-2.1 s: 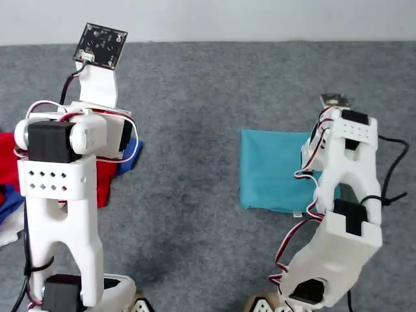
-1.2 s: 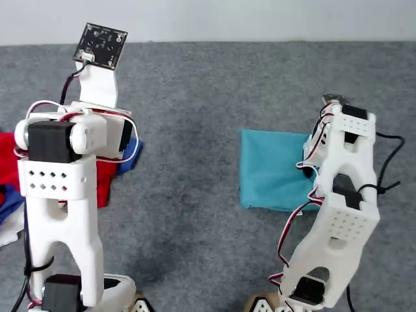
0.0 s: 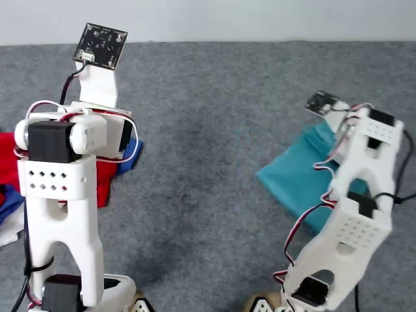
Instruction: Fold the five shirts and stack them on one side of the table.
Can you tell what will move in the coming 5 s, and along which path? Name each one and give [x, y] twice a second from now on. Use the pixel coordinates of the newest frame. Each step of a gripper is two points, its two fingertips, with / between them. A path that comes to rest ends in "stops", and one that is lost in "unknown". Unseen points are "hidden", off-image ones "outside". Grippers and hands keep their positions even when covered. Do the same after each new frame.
folded teal shirt: [313, 179] [311, 169] [311, 169] [311, 169] [312, 169] [313, 168] [341, 175] [368, 182] [378, 185] stops
left gripper: [88, 155]/[96, 156] [88, 155]/[96, 156] [88, 155]/[96, 156] [88, 155]/[96, 156] [88, 155]/[96, 156] [88, 155]/[96, 156] [88, 155]/[96, 156] [86, 155]/[94, 156] [83, 155]/[92, 157] [31, 151]/[55, 154] [44, 172]/[75, 175]
right gripper: [340, 166]/[348, 162] [331, 151]/[352, 140] [327, 144]/[356, 148] [327, 150]/[349, 153] [327, 156]/[342, 159] [327, 161]/[335, 165] [360, 168]/[369, 172] [389, 176]/[399, 179] [398, 179]/[413, 182] [367, 181]/[391, 183] [351, 206]/[374, 209]

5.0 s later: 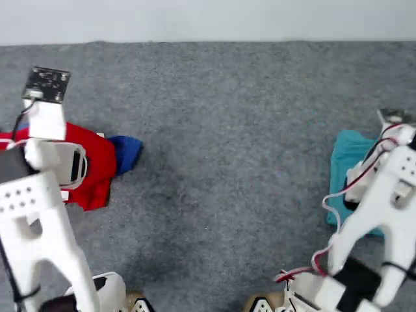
red printed shirt: [53, 166] [53, 167] [52, 169] [52, 171] [50, 166] [68, 174] [170, 190] [196, 195] stops
left gripper: [44, 172]/[75, 175] [56, 175]/[79, 179] [68, 179]/[83, 183] [79, 183]/[86, 187] [73, 145]/[81, 147] [143, 109]/[154, 110] [235, 137]/[244, 143] [203, 154]/[225, 161] [147, 167]/[181, 177] [120, 198]/[149, 216] [99, 224]/[122, 246]
right gripper: [351, 206]/[374, 209] [351, 211]/[374, 214] [351, 217]/[373, 220] [350, 222]/[372, 225] [350, 222]/[372, 225] [349, 219]/[371, 222] [348, 218]/[370, 221] [345, 220]/[368, 223] [342, 221]/[364, 224] [341, 219]/[363, 221] [340, 218]/[363, 219]

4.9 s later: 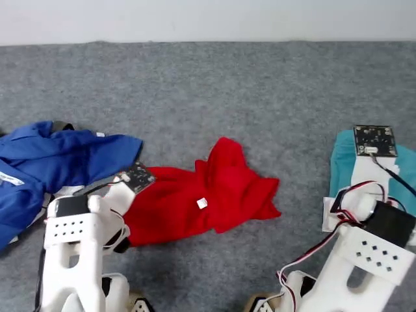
red printed shirt: [198, 196] [198, 196] [196, 196] [182, 188] [159, 175] [157, 174] [157, 198] [147, 203] [138, 209] [130, 206] [129, 199]
left gripper: [98, 223]/[124, 246] [102, 228]/[117, 243] [105, 232]/[113, 240] [97, 196]/[104, 202] [82, 134]/[91, 139] [133, 90]/[138, 104] [88, 127]/[98, 135] [76, 157]/[85, 162] [64, 187]/[72, 189] [39, 197]/[48, 199] [32, 199]/[40, 200]
right gripper: [340, 218]/[363, 219] [340, 217]/[363, 218] [341, 216]/[363, 218] [335, 215]/[358, 216] [326, 214]/[348, 212] [316, 220]/[339, 216] [315, 208]/[338, 204] [255, 220]/[274, 205] [196, 231]/[210, 207] [182, 227]/[195, 201] [186, 196]/[201, 172]

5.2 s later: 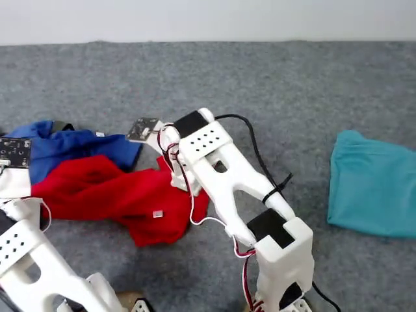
red printed shirt: [129, 196] [129, 196] [129, 196] [129, 196] [130, 193] [142, 180] [170, 126] [178, 121] [185, 157] [192, 180] [199, 168]
left gripper: [29, 200]/[37, 201] [29, 200]/[37, 201] [29, 200]/[37, 201] [28, 199]/[37, 200] [29, 188]/[37, 189] [40, 138]/[49, 141] [6, 42]/[21, 51] [9, 23]/[24, 36] [15, 74]/[26, 75] [81, 90]/[91, 100] [107, 74]/[116, 83]
right gripper: [187, 183]/[203, 160] [187, 209]/[204, 179] [189, 212]/[201, 191] [191, 207]/[196, 200] [202, 189]/[208, 182] [230, 138]/[235, 131] [320, 76]/[330, 70] [368, 91]/[379, 83] [377, 129]/[390, 121] [345, 146]/[354, 140] [320, 127]/[327, 121]

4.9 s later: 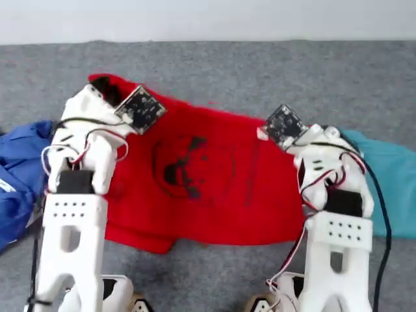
red printed shirt: [198, 172] [202, 154] [205, 136] [203, 143] [200, 163] [200, 172] stops
left gripper: [104, 79]/[113, 88] [117, 52]/[125, 61] [131, 25]/[137, 33] [130, 40]/[136, 48] [121, 100]/[127, 108] [113, 155]/[117, 164] [116, 202]/[118, 212] [109, 180]/[121, 198] [58, 178]/[72, 190] [6, 176]/[23, 183] [4, 181]/[17, 188]
right gripper: [320, 133]/[328, 127] [319, 102]/[327, 97] [318, 72]/[326, 66] [307, 84]/[314, 79] [298, 138]/[305, 133] [300, 174]/[307, 169] [304, 184]/[311, 179] [308, 178]/[328, 164] [250, 186]/[267, 167] [192, 194]/[205, 171] [171, 199]/[182, 175]

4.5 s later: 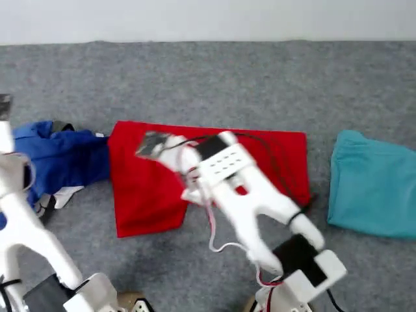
left gripper: [6, 176]/[23, 183] [4, 181]/[17, 188] [2, 185]/[11, 193] [0, 189]/[6, 198] stops
right gripper: [192, 194]/[205, 171] [171, 199]/[182, 175] [150, 205]/[160, 178] [134, 203]/[143, 176] [144, 178]/[154, 151] [160, 165]/[172, 140] [146, 189]/[156, 164] [149, 190]/[156, 169] [162, 176]/[169, 160] [176, 162]/[182, 151] [178, 160]/[184, 149]

